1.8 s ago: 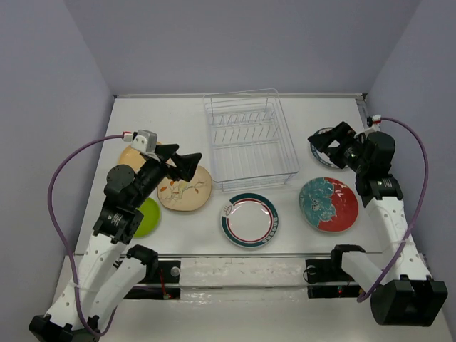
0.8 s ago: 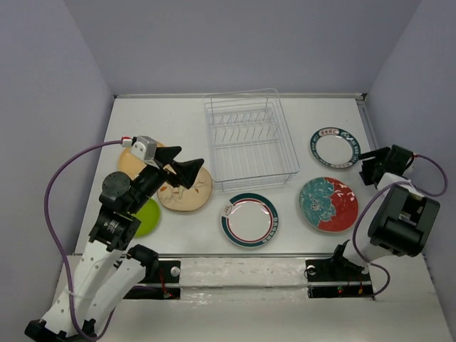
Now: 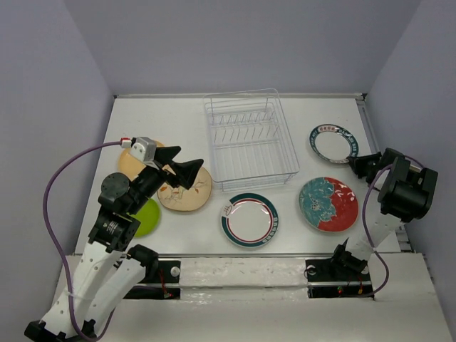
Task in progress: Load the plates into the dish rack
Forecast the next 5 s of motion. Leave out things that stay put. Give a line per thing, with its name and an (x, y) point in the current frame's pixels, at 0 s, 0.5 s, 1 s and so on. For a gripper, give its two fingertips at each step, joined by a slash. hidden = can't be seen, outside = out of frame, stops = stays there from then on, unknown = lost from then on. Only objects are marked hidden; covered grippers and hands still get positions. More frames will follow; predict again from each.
small white plate with green lettered rim: (333, 144) (327, 101) (299, 79) (278, 106) (271, 115) stops
robot's left gripper: (181, 147)/(203, 159) (181, 146)/(203, 157) (179, 146)/(202, 156) (179, 147)/(202, 155) (178, 147)/(201, 153) (170, 168)/(189, 162) (152, 191)/(170, 178) (156, 182)/(170, 173) (154, 195)/(167, 186) (163, 193)/(170, 186) (165, 186)/(165, 186)
robot's right gripper: (349, 158)/(349, 159) (350, 111)/(350, 111) (319, 78)/(319, 78) (295, 98)/(296, 98) (281, 103)/(290, 102) (270, 107)/(288, 105) (265, 128)/(281, 126) (263, 130)/(277, 128) (262, 133)/(276, 131) (261, 134)/(275, 132) (258, 136)/(271, 135)

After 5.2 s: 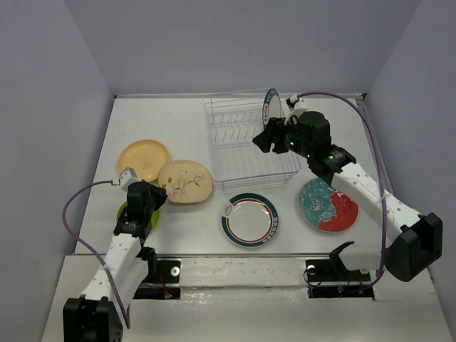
beige plate with bird motif: (185, 182) (178, 175) (171, 166) (176, 149) (195, 145) (206, 132) (261, 90) (267, 106) (265, 114) stops
robot's left gripper: (162, 189)/(162, 189) (155, 185)/(155, 185) (144, 171)/(145, 171) (148, 156)/(149, 156) (163, 149)/(163, 149) (150, 142)/(173, 141) (151, 158)/(175, 157) (148, 158)/(173, 156) (137, 165)/(162, 157) (126, 172)/(148, 160) (117, 180)/(131, 163)
robot's right gripper: (252, 140)/(266, 138) (225, 143)/(234, 138) (210, 142)/(217, 135) (205, 145)/(210, 138) (206, 145)/(206, 144) (222, 129)/(223, 129) (274, 91)/(277, 91) (275, 100)/(278, 99) (270, 110)/(275, 109) (259, 90)/(278, 87) (255, 89)/(274, 83)

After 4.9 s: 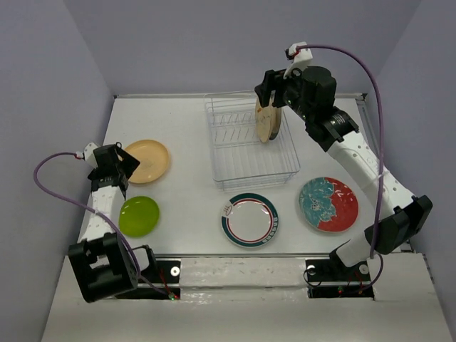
yellow-orange plate: (145, 161) (145, 161) (152, 154) (178, 131) (203, 136) (224, 115) (253, 89) (252, 102) (254, 102) (255, 110) (256, 116)
robot's left gripper: (117, 179)/(132, 162) (117, 182)/(124, 170) (125, 170)/(125, 170) (146, 134)/(146, 134) (179, 142)/(179, 142) (165, 144)/(187, 144) (167, 151)/(190, 153) (166, 153)/(190, 155) (166, 153)/(190, 156) (168, 154)/(191, 156) (196, 182)/(214, 183)
robot's right gripper: (256, 87)/(275, 82) (253, 91)/(271, 86) (251, 92)/(269, 86) (226, 114)/(241, 105) (218, 123)/(227, 118) (228, 110)/(229, 110) (272, 75)/(274, 75) (261, 87)/(263, 86) (264, 87)/(266, 86) (260, 96)/(262, 95) (247, 105)/(264, 99)

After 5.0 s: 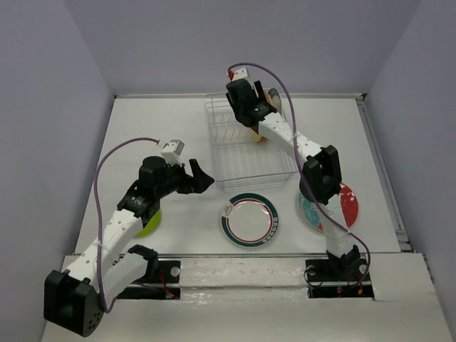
white plate with green and red rings: (249, 220) (249, 220) (251, 220) (251, 207) (242, 185) (233, 175) (220, 141) (233, 112) (245, 102) (245, 113) (244, 117)
robot's left gripper: (195, 179)/(213, 180) (215, 206)/(231, 206) (225, 214)/(227, 214) (223, 207)/(223, 207) (215, 172)/(215, 172) (206, 165)/(206, 165) (175, 148)/(200, 153) (165, 156)/(191, 158) (165, 153)/(191, 155) (169, 154)/(194, 156) (210, 162)/(230, 168)
robot's right gripper: (247, 106)/(264, 100) (252, 93)/(276, 87) (257, 111)/(280, 107) (249, 133)/(265, 124) (237, 165)/(241, 146) (235, 169)/(238, 153) (231, 148)/(232, 148) (251, 95)/(252, 95) (256, 100)/(258, 100) (250, 108)/(253, 108) (240, 99)/(258, 97)

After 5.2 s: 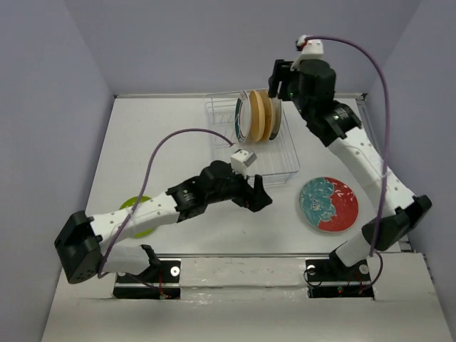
red plate with teal flower: (328, 204) (328, 204) (331, 204) (338, 203) (336, 209) (298, 213) (259, 213) (243, 212) (237, 211) (232, 207) (223, 191)
robot's left gripper: (254, 189)/(272, 200) (291, 212)/(309, 217) (303, 211)/(315, 210) (312, 207)/(317, 207) (314, 206)/(314, 206) (270, 205)/(270, 205) (230, 201)/(230, 201) (220, 198)/(220, 198) (216, 194)/(216, 194) (211, 189)/(211, 189) (196, 161)/(209, 164)
robot's right gripper: (272, 78)/(292, 77) (307, 79)/(327, 79) (304, 89)/(322, 88) (296, 97)/(312, 97) (295, 103)/(311, 101) (267, 132)/(278, 123) (250, 164)/(253, 150) (231, 174)/(234, 163) (227, 184)/(230, 174) (228, 185)/(228, 184) (226, 169)/(226, 169)

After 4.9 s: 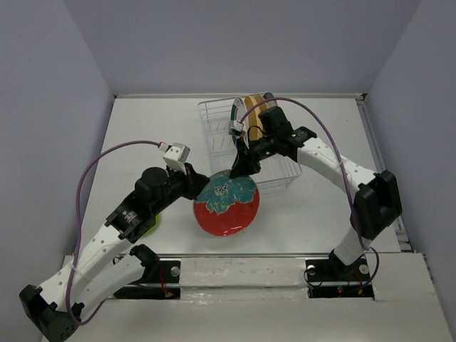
red plate with teal flower: (226, 203) (216, 158) (226, 117) (231, 107) (226, 118) (226, 123) stops
lime green plate: (138, 217) (138, 217) (138, 217) (138, 217) (138, 217) (138, 217) (138, 217) (138, 217) (138, 217) (138, 217) (145, 168)
robot's left gripper: (206, 176)/(207, 176) (162, 138)/(188, 140) (153, 146)/(181, 147) (153, 146)/(181, 147) (152, 146)/(180, 146) (147, 145)/(175, 143) (125, 145)/(152, 136) (107, 148)/(134, 137) (119, 150)/(146, 141) (119, 150)/(146, 142) (113, 153)/(140, 144)
robot's right gripper: (228, 176)/(228, 175) (227, 140)/(228, 139) (243, 101)/(243, 101) (244, 92)/(245, 91) (235, 103)/(235, 103) (223, 103)/(238, 99) (179, 161)/(186, 154) (161, 198)/(172, 192) (156, 209)/(162, 207) (154, 210)/(154, 210) (169, 149)/(169, 149)

